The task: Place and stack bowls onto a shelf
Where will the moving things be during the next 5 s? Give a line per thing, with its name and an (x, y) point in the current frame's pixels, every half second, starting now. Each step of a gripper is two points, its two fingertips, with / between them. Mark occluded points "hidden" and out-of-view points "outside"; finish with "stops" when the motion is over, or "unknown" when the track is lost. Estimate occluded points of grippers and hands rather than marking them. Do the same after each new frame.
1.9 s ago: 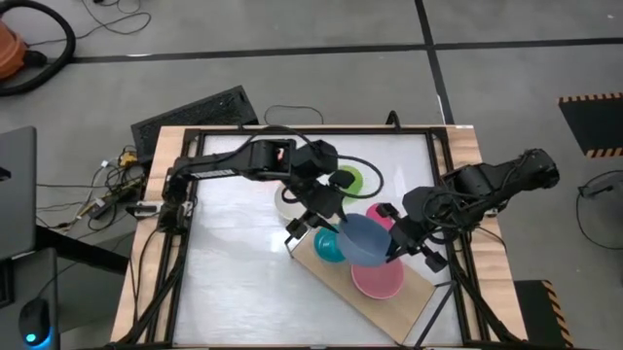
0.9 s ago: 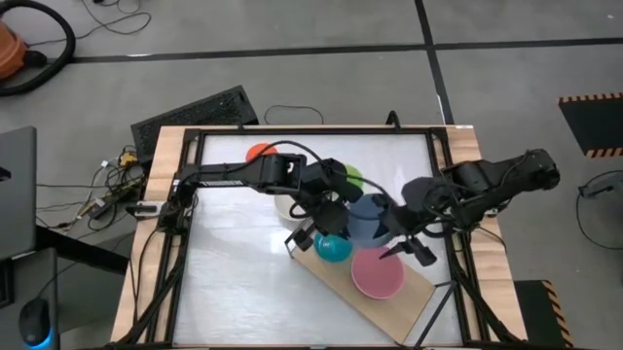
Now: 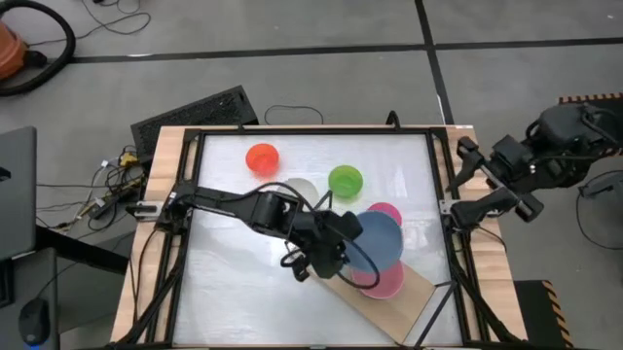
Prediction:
blue bowl: (373, 241) (377, 261) (375, 268) (379, 263) (376, 270) (376, 272) (378, 270) stops
robot's left gripper: (349, 261)/(348, 262) (354, 278)/(354, 278) (351, 283)/(351, 283) (356, 279)/(356, 279) (361, 280)/(357, 282) (372, 260)/(368, 266) (375, 265)/(375, 265) (374, 271)/(374, 271) (369, 273)/(369, 273) (357, 242)/(357, 242) (281, 165)/(284, 171)
robot's right gripper: (464, 211)/(445, 192) (460, 214)/(443, 194) (460, 215)/(443, 196) (460, 215)/(443, 196) (459, 216)/(443, 197) (459, 216)/(443, 197) (457, 215)/(441, 195) (457, 215)/(441, 196) (455, 215)/(440, 196) (434, 221)/(422, 201) (418, 210)/(410, 190)

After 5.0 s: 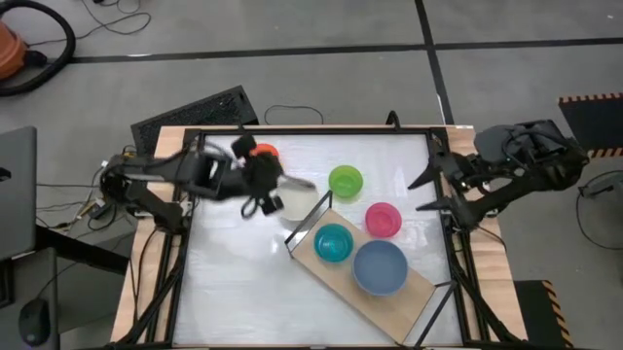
white bowl: (297, 199) (297, 199) (293, 201) (289, 192) (283, 170) (284, 173) (299, 208) (318, 224) (330, 230) (332, 232) (338, 232)
robot's left gripper: (281, 165)/(284, 171) (272, 181)/(278, 187) (274, 187)/(281, 193) (281, 197)/(282, 197) (264, 158)/(264, 158) (273, 152)/(273, 152) (293, 197)/(293, 197) (304, 207)/(304, 207) (319, 210)/(319, 210) (321, 211)/(321, 211) (327, 210)/(328, 211)
robot's right gripper: (418, 210)/(410, 190) (404, 193)/(401, 174) (399, 190)/(397, 172) (399, 191)/(397, 172) (387, 173)/(389, 156) (350, 213)/(344, 193) (353, 243)/(343, 223) (362, 253)/(350, 234) (366, 260)/(353, 241) (364, 254)/(356, 242) (363, 250)/(363, 250)

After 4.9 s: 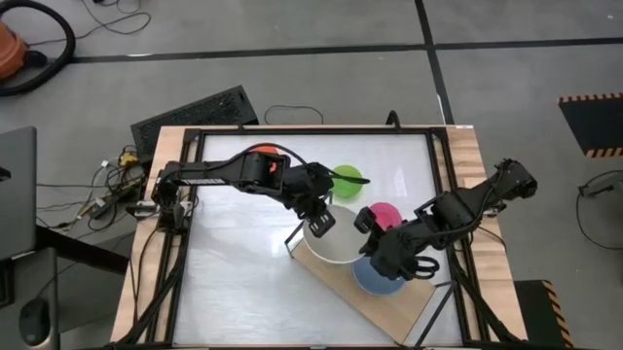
white bowl: (335, 233) (358, 226) (383, 232) (393, 252) (386, 263) stops
robot's left gripper: (326, 212)/(327, 212) (329, 200)/(332, 211) (324, 171)/(329, 185) (323, 170)/(329, 184) (322, 170)/(329, 184) (323, 170)/(329, 184) (323, 168)/(329, 182) (322, 167)/(328, 181) (321, 162)/(328, 177) (319, 149)/(326, 163) (317, 127)/(326, 135)
robot's right gripper: (363, 250)/(363, 250) (371, 245)/(371, 245) (402, 264)/(401, 263) (410, 279)/(410, 278) (404, 289)/(403, 288) (403, 293)/(398, 286) (402, 277)/(396, 265) (405, 259)/(404, 256) (401, 260)/(400, 258) (403, 246)/(402, 244) (404, 216)/(404, 215)

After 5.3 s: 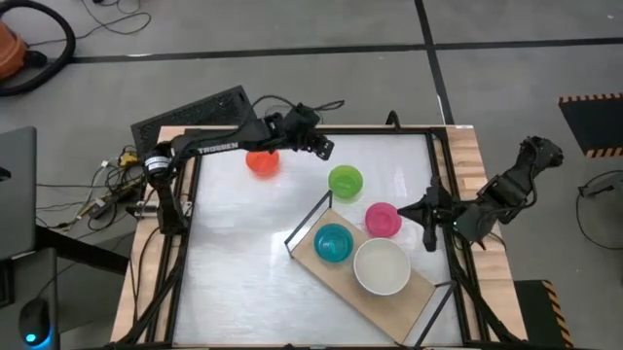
small green bowl: (346, 182) (346, 182) (346, 182) (347, 169) (349, 152) (327, 138) (299, 125) (286, 122) (282, 126) (298, 179) (318, 241)
small pink bowl: (384, 220) (384, 220) (384, 220) (384, 220) (384, 220) (384, 220) (384, 221) (360, 201) (331, 182) (322, 178) (322, 178)
robot's left gripper: (318, 135)/(328, 140) (324, 158)/(332, 163) (333, 166)/(341, 172) (332, 172)/(332, 172) (341, 144)/(341, 144) (313, 109)/(313, 109) (279, 101)/(279, 101) (273, 104)/(273, 104) (268, 102)/(268, 102) (286, 149)/(286, 149) (327, 222)/(327, 222)
robot's right gripper: (399, 212)/(399, 211) (394, 204)/(395, 203) (394, 204)/(395, 203) (394, 205)/(395, 204) (398, 204)/(398, 203) (398, 214)/(398, 214) (382, 212)/(382, 212) (360, 203)/(360, 203) (321, 180)/(321, 180) (369, 161)/(369, 161) (425, 153)/(425, 153)

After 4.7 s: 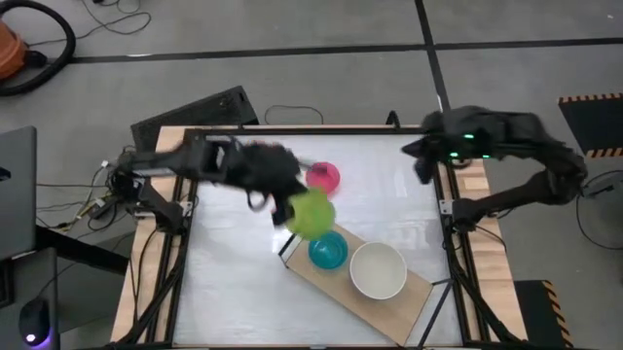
small green bowl: (311, 214) (322, 260) (324, 250) (326, 244) (324, 247) stops
robot's left gripper: (307, 187)/(307, 187) (326, 234)/(326, 234) (335, 222)/(335, 222) (335, 225)/(335, 225) (334, 229)/(334, 229) (335, 232)/(334, 233) (346, 219)/(343, 227) (330, 134)/(331, 142) (312, 148)/(313, 155) (312, 156)/(316, 167) (313, 163)/(313, 164)
robot's right gripper: (400, 151)/(400, 151) (428, 156)/(428, 156) (428, 162)/(428, 161) (427, 162)/(427, 162) (424, 163)/(424, 162) (424, 163)/(424, 162) (424, 163)/(424, 162) (424, 159)/(425, 159) (424, 152)/(425, 151) stops

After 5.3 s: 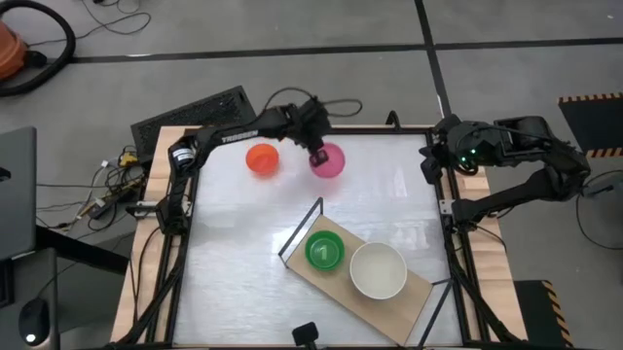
small pink bowl: (327, 160) (327, 188) (327, 231) (327, 245) (321, 247) stops
robot's left gripper: (323, 147)/(323, 147) (337, 152)/(337, 152) (339, 218)/(339, 218) (332, 229)/(332, 229) (332, 232)/(332, 233) (337, 226)/(332, 234) (333, 231)/(333, 231) (337, 221)/(337, 221) (289, 143)/(289, 145) (258, 136)/(262, 147) (256, 144)/(262, 154)

